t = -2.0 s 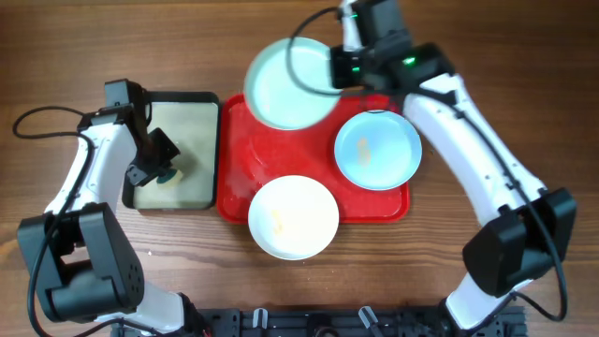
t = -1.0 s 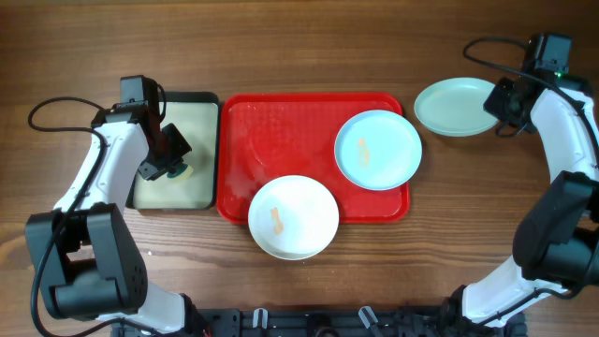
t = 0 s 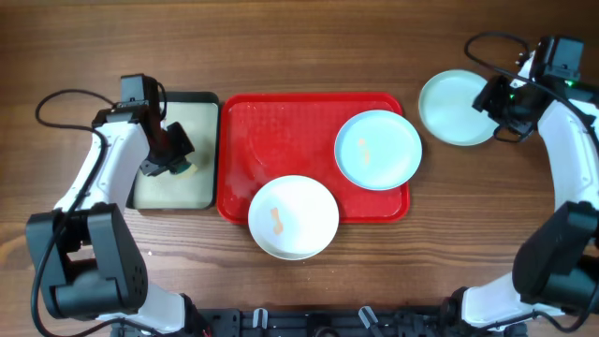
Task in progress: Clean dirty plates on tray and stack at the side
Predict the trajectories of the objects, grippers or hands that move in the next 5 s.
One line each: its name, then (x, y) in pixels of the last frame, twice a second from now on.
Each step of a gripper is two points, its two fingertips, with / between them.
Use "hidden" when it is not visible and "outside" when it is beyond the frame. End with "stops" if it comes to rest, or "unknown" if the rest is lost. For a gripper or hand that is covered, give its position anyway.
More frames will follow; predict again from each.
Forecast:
white plate: (293, 217) (293, 217) (293, 217) (293, 217) (293, 217) (293, 217) (292, 217) (290, 215) (287, 201) (284, 187) (283, 171)
green and yellow sponge: (183, 169) (195, 159) (202, 165) (203, 164) (197, 155) stops
robot's left gripper: (177, 162)/(177, 162) (192, 152)/(192, 152) (207, 160)/(207, 160) (205, 161)/(205, 161) (194, 146)/(194, 146) (194, 147)/(194, 146) stops
robot's right gripper: (474, 101)/(495, 115) (442, 108)/(463, 121) (442, 108)/(463, 121) (429, 109)/(451, 120) (350, 176)/(368, 176) (333, 223)/(342, 223) (331, 227)/(338, 229) (331, 223)/(331, 223) (330, 211)/(336, 212) (326, 201)/(326, 201) (324, 163)/(324, 163)

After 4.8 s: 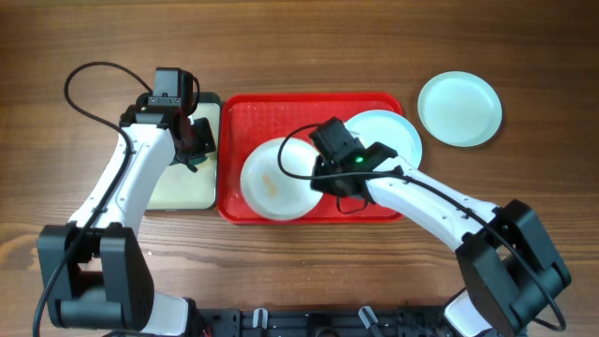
white plate: (283, 179) (283, 160) (283, 146) (283, 148) stops
robot's right gripper: (326, 179)/(326, 179) (322, 152)/(322, 152) (323, 152)/(324, 152) (325, 145)/(349, 144) (328, 94)/(350, 88) (320, 131)/(327, 128) (319, 129)/(325, 127) (319, 133)/(323, 131) (320, 134)/(323, 133) (322, 135)/(322, 135) (318, 137)/(319, 137)

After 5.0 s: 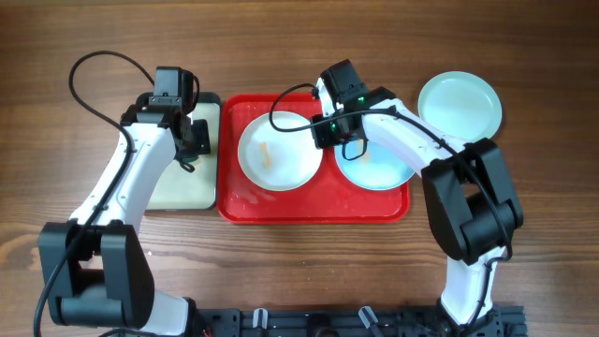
green and yellow sponge: (190, 158) (199, 159) (199, 161) (199, 160) (214, 159) (231, 158) (249, 157) (251, 156) (249, 162) (252, 164) (271, 161)
robot's left gripper: (186, 149)/(186, 149) (196, 153)/(196, 153) (194, 155)/(195, 155) (194, 155)/(195, 155) (189, 138)/(189, 138) (234, 137)/(234, 137) (252, 148)/(252, 148) (248, 148)/(248, 148) (248, 152)/(248, 152) (248, 160)/(248, 160) (276, 155)/(276, 155)

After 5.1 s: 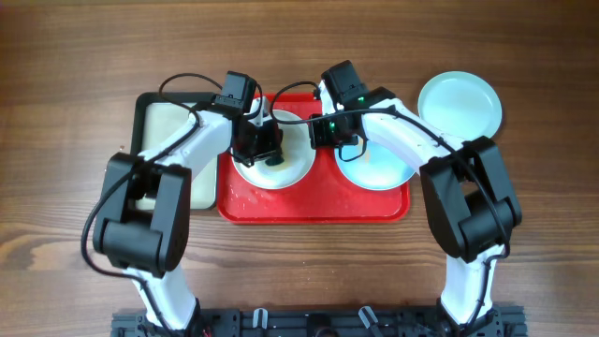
white plate: (273, 150) (273, 150) (273, 150) (274, 144) (264, 149) (258, 155) (270, 150) (279, 145) stops
green and yellow sponge: (275, 160) (263, 160) (252, 160) (263, 150) (279, 149) (249, 153) (204, 160) (188, 165) (193, 173) (202, 173) (205, 170)
robot's left gripper: (275, 155)/(275, 155) (246, 125)/(246, 125) (250, 154)/(250, 154) (261, 145)/(261, 145) (282, 147)/(282, 147) (259, 125)/(259, 125) (184, 147)/(184, 147) (184, 158)/(184, 158) (191, 165)/(191, 165) (208, 168)/(208, 168) (210, 168)/(210, 168)
robot's right gripper: (313, 141)/(313, 141) (312, 141)/(312, 141) (312, 141)/(312, 141) (313, 140)/(314, 140) (301, 145)/(302, 145) (295, 148)/(295, 148) (308, 141)/(309, 141) (318, 136)/(319, 136) stops

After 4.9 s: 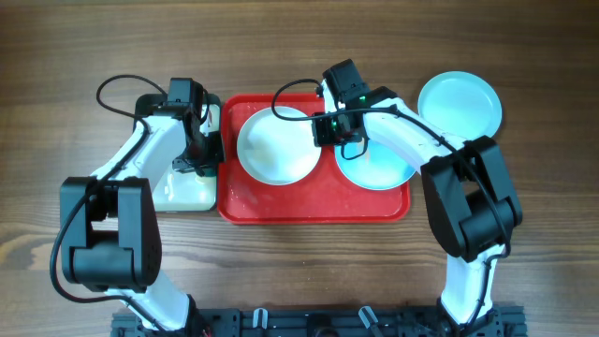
white plate: (279, 145) (279, 145) (280, 146) (280, 146) (284, 148) (281, 120) (257, 102) (218, 92) (184, 96) (181, 98) (191, 98)
green and yellow sponge: (206, 171) (203, 165) (191, 157) (178, 159) (180, 158) (163, 161) (158, 165) (161, 170) stops
robot's left gripper: (210, 168)/(210, 168) (201, 157)/(201, 157) (185, 148)/(185, 148) (168, 151)/(168, 151) (168, 148)/(169, 148) (151, 149)/(151, 149) (151, 164)/(151, 164) stops
robot's right gripper: (318, 137)/(319, 137) (318, 137)/(319, 137) (318, 138)/(319, 138) (318, 138)/(319, 138) (323, 140)/(324, 140) (324, 97)/(324, 97) (309, 100)/(309, 100) (262, 79)/(263, 79) (213, 70)/(213, 70) (188, 66)/(188, 66) (183, 68)/(183, 67)

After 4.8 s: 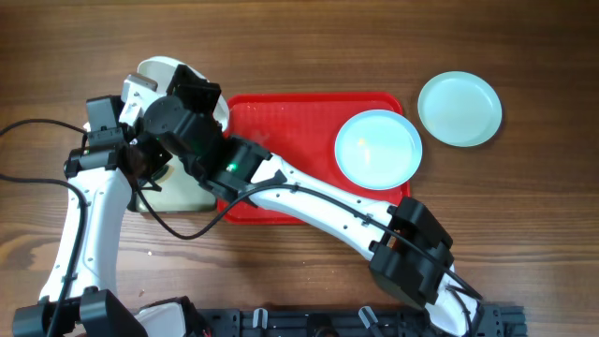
white plate: (183, 96) (203, 100) (223, 104) (281, 106) (365, 106) (448, 106) (459, 109) stops
light blue plate: (378, 150) (378, 150) (378, 150) (378, 150) (378, 150) (378, 150) (378, 150) (378, 150) (378, 150) (347, 150) (311, 154)
green and yellow sponge: (163, 173) (163, 173) (163, 173) (163, 173) (163, 173) (163, 173) (163, 173) (170, 169) (174, 167) stops
robot's left gripper: (150, 164)/(151, 164) (150, 164)/(151, 164) (150, 164)/(151, 164) (150, 163)/(150, 163) (150, 163)/(150, 163) (150, 163)/(150, 163) (150, 163)/(150, 163) (159, 157)/(159, 157) (165, 156)/(165, 155) stops
robot's right gripper: (182, 68)/(182, 68) (183, 68)/(183, 67) (207, 72)/(207, 72) (292, 80)/(293, 80) (460, 72)/(460, 73) (514, 110)/(514, 111) (482, 123)/(503, 139) (424, 137)/(444, 143) (415, 153)/(425, 155) (392, 151)/(392, 152) (348, 153)/(348, 153)

